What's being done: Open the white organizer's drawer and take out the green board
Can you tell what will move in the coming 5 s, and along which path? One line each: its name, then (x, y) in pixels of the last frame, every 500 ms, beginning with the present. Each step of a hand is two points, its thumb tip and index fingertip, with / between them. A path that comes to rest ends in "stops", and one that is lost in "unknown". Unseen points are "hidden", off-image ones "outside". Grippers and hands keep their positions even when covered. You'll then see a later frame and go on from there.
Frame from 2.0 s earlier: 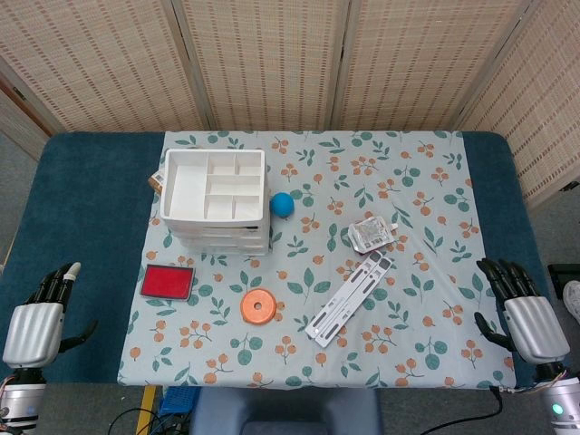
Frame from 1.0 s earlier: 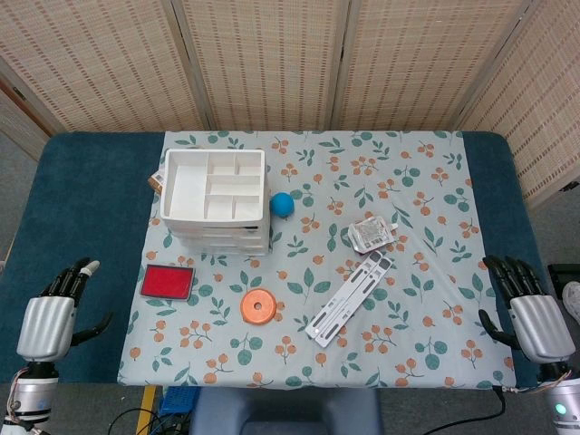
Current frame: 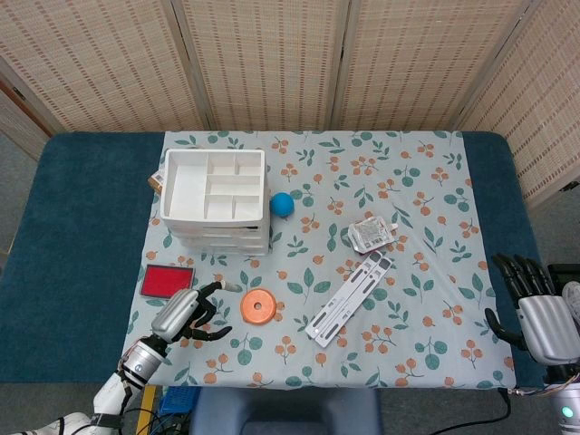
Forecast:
left robot hand: (230, 328)/(239, 289) (258, 322)/(256, 275) (253, 292)/(246, 258) (247, 281)/(236, 254) (244, 272)/(230, 248) (238, 266)/(226, 245) (239, 263)/(228, 242) (240, 257)/(230, 240) (239, 254)/(232, 237) (238, 252)/(234, 238) (238, 256)/(237, 245)

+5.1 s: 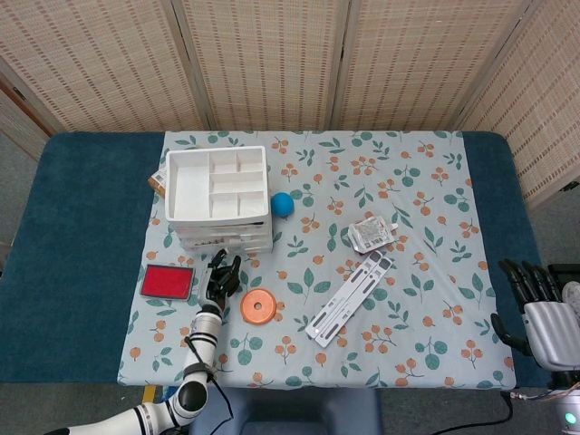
clear plastic drawer: (224, 227) (224, 227) (224, 227) (224, 227) (224, 227) (224, 227) (224, 229) (225, 236) (225, 248) (226, 255) (227, 260)
green circuit board: hidden hidden hidden hidden hidden hidden hidden (241, 236) (242, 244) (243, 251) (244, 256)
left robot hand: (237, 257)/(237, 247) (235, 266)/(236, 256) (234, 280)/(233, 258) (227, 292)/(224, 256) (224, 278)/(223, 243) (224, 277)/(226, 243) (226, 277)/(228, 246) (226, 278)/(229, 253) (225, 285)/(229, 264) (226, 294)/(231, 273) (225, 299)/(231, 278)

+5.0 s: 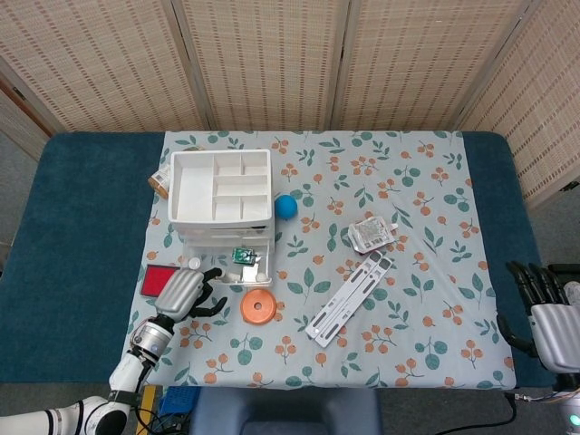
left robot hand: (225, 299)/(231, 278) (224, 303)/(232, 282) (220, 302)/(227, 276) (218, 276)/(230, 255) (225, 270)/(237, 250) (235, 273)/(245, 252) (237, 275)/(245, 253) (242, 274)/(248, 253) (245, 272)/(249, 252) stops
right robot hand: (499, 316)/(507, 264) (500, 316)/(508, 263) (508, 312)/(517, 257) (513, 312)/(520, 257) (514, 312)/(522, 258) stops

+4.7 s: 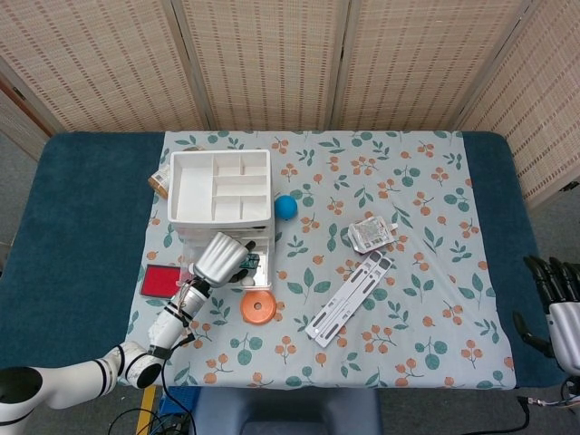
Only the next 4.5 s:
green circuit board: (247, 261) (248, 261) (248, 262) (242, 262) (229, 268) (220, 294) (216, 316) (211, 323) stops
left robot hand: (247, 271)/(251, 252) (249, 270)/(252, 252) (251, 270)/(252, 252) (247, 271)/(247, 253) (233, 277)/(234, 259) (224, 303)/(226, 286) (218, 325)/(224, 309) (212, 330)/(221, 312) (213, 330)/(223, 309) (168, 300)/(164, 276)
right robot hand: (516, 313)/(525, 258) (517, 313)/(527, 258) (517, 313)/(527, 258) (516, 313)/(526, 258) (514, 313)/(524, 258) (512, 312)/(522, 258) (511, 312)/(520, 258) (510, 311)/(519, 258) (511, 312)/(520, 257) (506, 316)/(512, 263)

